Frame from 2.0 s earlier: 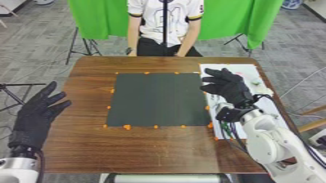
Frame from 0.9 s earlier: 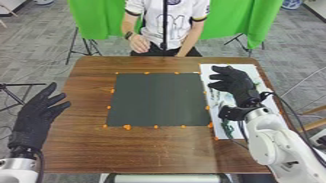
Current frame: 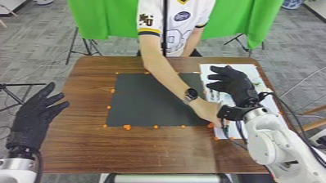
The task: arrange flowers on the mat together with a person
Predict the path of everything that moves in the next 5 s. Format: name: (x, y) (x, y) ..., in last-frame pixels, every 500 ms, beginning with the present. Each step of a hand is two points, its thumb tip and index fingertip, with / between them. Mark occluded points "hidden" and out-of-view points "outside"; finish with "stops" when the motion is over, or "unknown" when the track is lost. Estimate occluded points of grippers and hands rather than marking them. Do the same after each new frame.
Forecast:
bright green leafy sprig: (227, 128) (151, 100) (140, 106) (130, 112) stops
right black-gloved robot hand: (206, 85)/(207, 77) (207, 87)/(208, 78) (206, 86)/(207, 78) (205, 86)/(206, 77) (205, 86)/(207, 77) (211, 90)/(212, 81) (224, 100)/(224, 87) (244, 114)/(241, 95) (266, 126)/(257, 104) (276, 130)/(266, 117) (275, 131)/(267, 124)
human hand with wristwatch on the left: (222, 121)/(223, 127) (153, 97)/(157, 100) (141, 106)/(139, 112) (133, 105)/(126, 112) (138, 59)/(133, 65) (139, 48)/(135, 52) (138, 57)/(134, 60) stops

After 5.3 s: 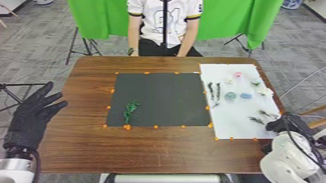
olive branched sprig: (265, 121) (261, 114) (256, 106) (219, 99) (175, 93) (156, 96) (155, 104) (154, 113) stops
left black-gloved robot hand: (67, 103)/(62, 94) (66, 102)/(60, 94) (64, 102)/(59, 94) (65, 100)/(59, 92) (65, 98)/(60, 89) (67, 97)/(62, 88) (69, 97)/(63, 88) (70, 97)/(65, 88) (69, 99)/(64, 90) (67, 100)/(62, 91) (66, 98)/(60, 90)
right black-gloved robot hand: (273, 132)/(266, 128) (269, 124)/(263, 119) (266, 117)/(260, 110) (229, 109)/(224, 103) (184, 100)/(179, 95) (164, 99)/(160, 95) (162, 105)/(158, 100) (159, 110)/(156, 105) (156, 103)/(164, 96) (162, 108)/(173, 100) (159, 116)/(170, 107)

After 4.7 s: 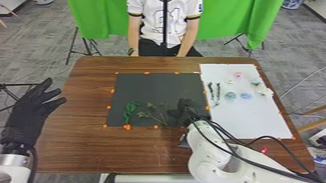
dark green forked sprig: (214, 94) (214, 94) (214, 94) (214, 94) (214, 94) (214, 94) (214, 94) (202, 101) (180, 111) stops
left black-gloved robot hand: (66, 100)/(61, 90) (66, 98)/(60, 89) (66, 97)/(60, 88) (64, 98)/(59, 89) (62, 99)/(56, 90) (60, 98)/(53, 90) (59, 100)/(53, 92) (60, 101)/(54, 93) (60, 102)/(54, 94) stops
right black-gloved robot hand: (167, 112)/(178, 105) (154, 118)/(164, 109) (155, 110)/(166, 101) (180, 93)/(190, 86) (210, 90)/(211, 82) (219, 90)/(223, 80) (223, 91)/(228, 81) (220, 92)/(225, 82) (216, 92)/(221, 82) (215, 92)/(219, 83) (213, 94)/(218, 84)
human hand with wristwatch on the left: (138, 57)/(134, 60) (138, 57)/(134, 60) (138, 57)/(134, 60) (138, 57)/(135, 60) (154, 65)/(152, 66) (192, 83)/(195, 83) (208, 93)/(212, 92) (196, 101)/(200, 102) (176, 113)/(179, 117) (170, 89)/(173, 95) (158, 53)/(158, 59)

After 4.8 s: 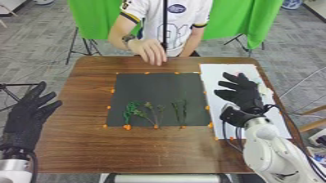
left black-gloved robot hand: (62, 103)/(56, 94) (62, 102)/(56, 94) (63, 101)/(57, 92) (63, 100)/(57, 91) (63, 99)/(57, 90) (63, 98)/(57, 89) (64, 99)/(58, 90) (56, 97)/(50, 88) (59, 90)/(52, 80) (64, 82)/(58, 72) (70, 73)/(64, 63)
right black-gloved robot hand: (214, 92)/(219, 83) (212, 97)/(217, 85) (220, 98)/(220, 81) (224, 99)/(222, 84) (227, 100)/(224, 91) (229, 100)/(226, 98) (228, 101)/(224, 99) (220, 98)/(216, 93) (190, 98)/(186, 93) (154, 101)/(151, 94) (119, 103)/(115, 95)
human hand with wristwatch on the left: (164, 54)/(165, 62) (149, 51)/(147, 55) (149, 54)/(146, 58) stops

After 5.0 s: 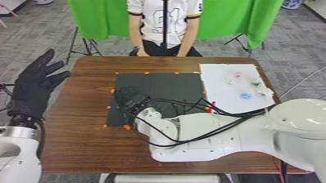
small blue flower: (246, 96) (246, 96) (246, 96) (246, 96) (246, 96) (246, 96) hidden (246, 96) (238, 85) (228, 72) (218, 59)
left black-gloved robot hand: (70, 73)/(64, 63) (73, 75)/(66, 65) (74, 77)/(68, 67) (70, 83)/(64, 73) (65, 90)/(58, 81) (63, 96)/(57, 88) (63, 95)/(58, 87) (65, 95)/(59, 87) (65, 97)/(59, 89) (66, 98)/(59, 90) (66, 99)/(60, 91)
right black-gloved robot hand: (119, 103)/(115, 95) (120, 106)/(116, 98) (118, 106)/(115, 98) (113, 99)/(116, 85) (121, 80)/(129, 68) (153, 65)/(151, 50) (184, 74)/(185, 61) (195, 89)/(198, 78) (197, 93)/(200, 83) stops
human hand with wristwatch on the left: (149, 56)/(146, 59) (149, 56)/(146, 59) (149, 56)/(146, 59) (149, 56)/(146, 59) (149, 56)/(146, 59) (149, 56)/(146, 59) (149, 56)/(146, 59) (152, 56)/(148, 59) (168, 56)/(166, 58) (188, 57)/(189, 56) (208, 57)/(211, 54)

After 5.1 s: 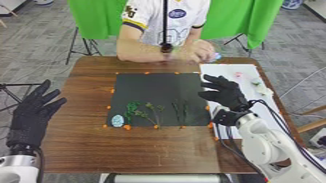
small blue flower: (216, 56) (136, 93) (133, 96) stops
right black-gloved robot hand: (198, 94)/(201, 84) (198, 94)/(201, 84) (199, 93)/(202, 83) (205, 92)/(208, 81) (223, 94)/(223, 77) (243, 94)/(235, 78) (252, 93)/(244, 86) (255, 95)/(251, 91) (260, 91)/(257, 87) (235, 86)/(232, 81) (203, 82)/(200, 75)
human hand with wristwatch on the left: (212, 57)/(215, 54) (135, 86)/(133, 90) (134, 69)/(130, 75) (149, 58)/(145, 62) (151, 56)/(147, 59) stops

